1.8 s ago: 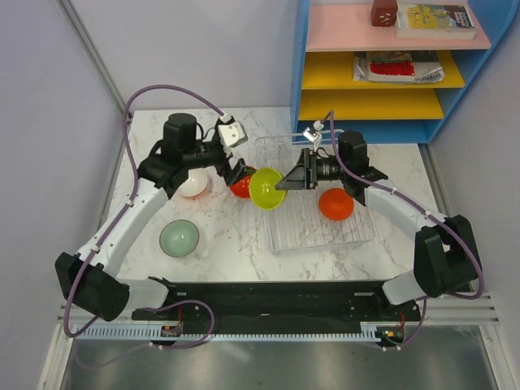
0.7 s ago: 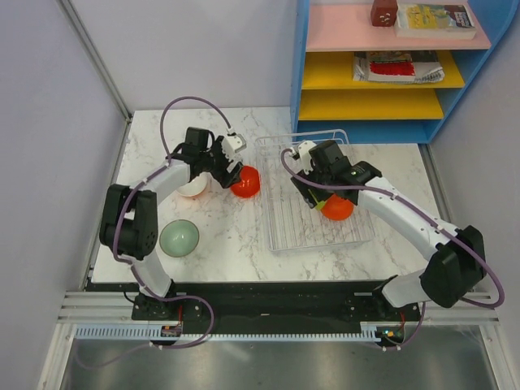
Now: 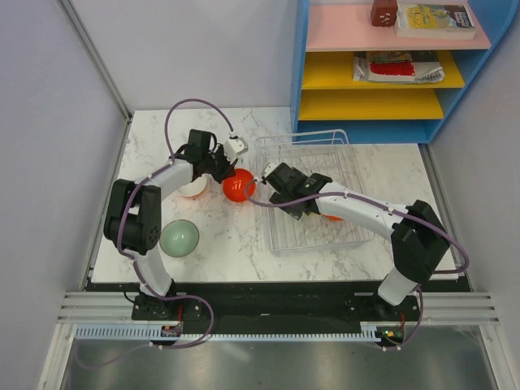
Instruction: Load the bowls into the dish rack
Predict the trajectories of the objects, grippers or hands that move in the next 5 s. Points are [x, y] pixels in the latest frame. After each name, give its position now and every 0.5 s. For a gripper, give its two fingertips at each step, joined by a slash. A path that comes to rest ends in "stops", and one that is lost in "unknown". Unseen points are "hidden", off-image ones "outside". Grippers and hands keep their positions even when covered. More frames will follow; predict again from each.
lime green bowl: hidden [297, 200] [295, 203] [293, 208] [290, 213] stops
red-orange bowl: [239, 185] [227, 177] [225, 175] [227, 175] [233, 173] [251, 169] [265, 172] [266, 174] [267, 174] [268, 176] [279, 180]
robot's left gripper: [235, 173]/[235, 173] [224, 160]/[224, 160] [213, 166]/[213, 166] [216, 165]/[216, 165] [227, 158]/[227, 158] [259, 161]/[259, 161] [264, 154]/[264, 154] [265, 155]/[265, 155] [266, 155]/[266, 155] [266, 150]/[269, 160] [237, 135]/[250, 160]
robot's right gripper: [299, 207]/[311, 189] [295, 211]/[304, 192] [284, 220]/[296, 196] [282, 224]/[294, 198] [278, 199]/[295, 174] [271, 180]/[281, 173] [276, 180]/[283, 178] [279, 174]/[282, 173] [280, 172]/[282, 172] [280, 172]/[281, 172] [283, 176]/[291, 174]

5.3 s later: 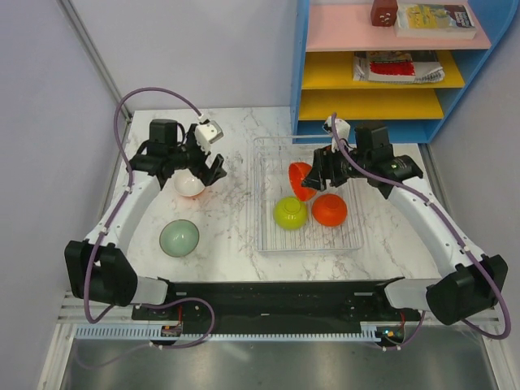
red-orange bowl: [303, 181] [329, 208] [330, 218] [321, 225] [316, 227] [314, 231] [312, 239] stops
orange bowl with white inside: [192, 182] [192, 182] [192, 182] [192, 182] [192, 194] [192, 199] [193, 198] [198, 191] [216, 189] [229, 180] [256, 183]
robot's left gripper: [211, 153]/[226, 173] [186, 164]/[205, 179] [161, 171]/[182, 182] [169, 184]/[185, 193] [178, 190]/[181, 192] [181, 191]/[181, 192] [181, 191]/[181, 192] [186, 180]/[186, 180] [205, 178]/[205, 178] [216, 167]/[216, 167] [246, 167]/[246, 167]
robot's right gripper: [303, 183]/[317, 176] [320, 213]/[336, 199] [319, 225]/[333, 208] [313, 234]/[325, 215] [308, 236]/[316, 215] [307, 238]/[314, 215] [301, 248]/[310, 222] [283, 217]/[296, 188] [279, 207]/[293, 180] [272, 184]/[289, 167] [272, 167]/[285, 162]

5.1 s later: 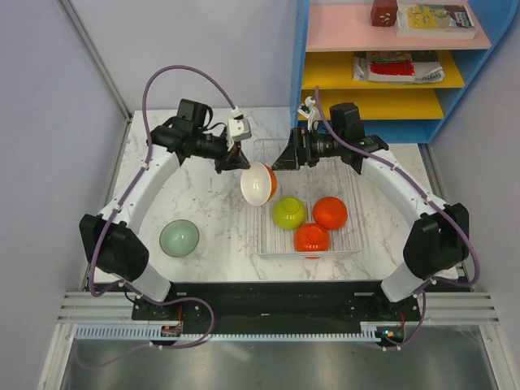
orange bowl with white inside: [258, 184] [262, 182] [265, 175] [267, 174] [268, 175] [268, 173] [270, 173] [288, 169] [321, 163] [336, 168] [327, 171]
robot's left gripper: [249, 166]/[249, 166] [257, 164]/[257, 164] [260, 157]/[260, 157] [263, 157]/[263, 157] [263, 157]/[263, 157] [264, 156]/[264, 156] [263, 150]/[265, 161] [212, 147]/[222, 166] [175, 198]/[189, 215] [168, 211]/[181, 228] [166, 213]/[178, 230]
robot's right gripper: [273, 167]/[285, 164] [278, 167]/[288, 167] [279, 170]/[287, 172] [278, 168]/[285, 171] [279, 170]/[285, 174] [280, 170]/[284, 173] [280, 170]/[284, 173] [290, 168]/[302, 167] [327, 166]/[348, 163] [325, 171]/[346, 165] [315, 176]/[335, 168]

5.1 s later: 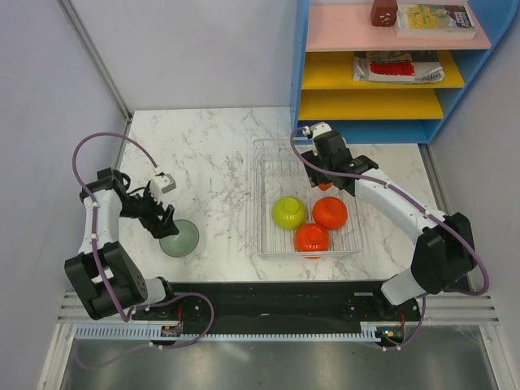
lime green bowl: [289, 213] [289, 213] [289, 213] [289, 214] [289, 217] [292, 222] [293, 224] [293, 224] [293, 221] [291, 214] [290, 208]
red-orange bowl: [312, 240] [312, 240] [312, 240] [312, 240] [313, 244] [317, 248] [318, 250] [318, 250] [317, 247] [315, 240] [313, 234]
orange bowl with white inside: [324, 172] [321, 175] [319, 177] [318, 178] [319, 181] [320, 186] [320, 188] [320, 187] [319, 184] [318, 178] [317, 172]
pale green bowl: [179, 238] [179, 238] [179, 238] [179, 238] [179, 238] [179, 238] [177, 239] [175, 232] [176, 223] [180, 221] [183, 219]
white wire dish rack: [305, 198] [305, 198] [305, 198] [305, 199] [305, 202] [307, 207] [308, 209] [308, 209] [307, 205] [306, 199] [304, 192]
robot's left gripper: [166, 214]/[178, 231] [166, 219]/[177, 234] [165, 221]/[176, 236] [165, 223]/[174, 238] [165, 225]/[174, 239] [165, 220]/[173, 232] [170, 228]/[172, 230] [173, 228]/[173, 228] [169, 208]/[169, 208] [173, 212]/[173, 212] [175, 212]/[175, 212]
robot's right gripper: [314, 176]/[334, 168] [311, 178]/[329, 169] [309, 180]/[327, 171] [307, 184]/[325, 175] [308, 185]/[326, 176] [308, 187]/[327, 176] [304, 173]/[325, 160] [298, 169]/[318, 156] [275, 159]/[293, 149] [265, 146]/[285, 138] [261, 143]/[282, 136]

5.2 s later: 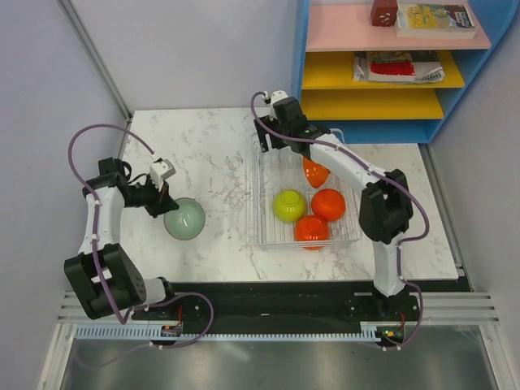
pale green bowl: [184, 219] [215, 194] [241, 182] [254, 186] [259, 189] [258, 188] [258, 187] [258, 187] [262, 183] [268, 174] hidden
robot's left gripper: [178, 206]/[178, 206] [216, 171]/[216, 171] [238, 167]/[238, 167] [253, 167]/[253, 167] [258, 173]/[258, 173] [257, 172]/[257, 172] [256, 169]/[256, 169] [256, 169]/[256, 169] [253, 155]/[260, 178] [202, 151]/[219, 169] [178, 180]/[199, 192]
robot's right gripper: [262, 143]/[284, 135] [270, 158]/[284, 153] [271, 180]/[276, 179] [265, 183]/[270, 183] [264, 182]/[267, 182] [266, 185]/[268, 185] [268, 187]/[269, 188] [268, 187]/[269, 187] [268, 187]/[271, 187] [273, 173]/[284, 173] [273, 154]/[294, 148]

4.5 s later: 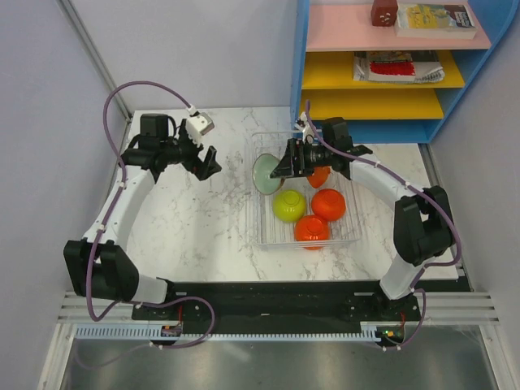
lime green bowl: [289, 206] [289, 206] [289, 206] [282, 221] [277, 231] stops
pale green bowl: [268, 174] hidden [288, 169] [295, 189] [299, 202] [299, 202] [299, 202] [299, 202] [299, 202] [299, 202] [295, 197]
robot's left gripper: [205, 149]/[222, 167] [178, 179]/[199, 191] [165, 187]/[188, 196] [169, 186]/[191, 196] [225, 160]/[240, 180] [263, 168]/[277, 184] [273, 185]/[286, 199] [280, 195]/[290, 209] [285, 194]/[289, 215] [288, 196]/[290, 214] [290, 209]/[290, 209]
robot's right gripper: [272, 175]/[283, 175] [274, 152]/[295, 147] [287, 147]/[288, 147] [286, 146]/[286, 146] [306, 119]/[325, 115] [322, 115]/[351, 110] [336, 120]/[365, 117] [343, 122]/[371, 120] [343, 126]/[370, 124] [344, 128]/[372, 126] [344, 131]/[371, 129]

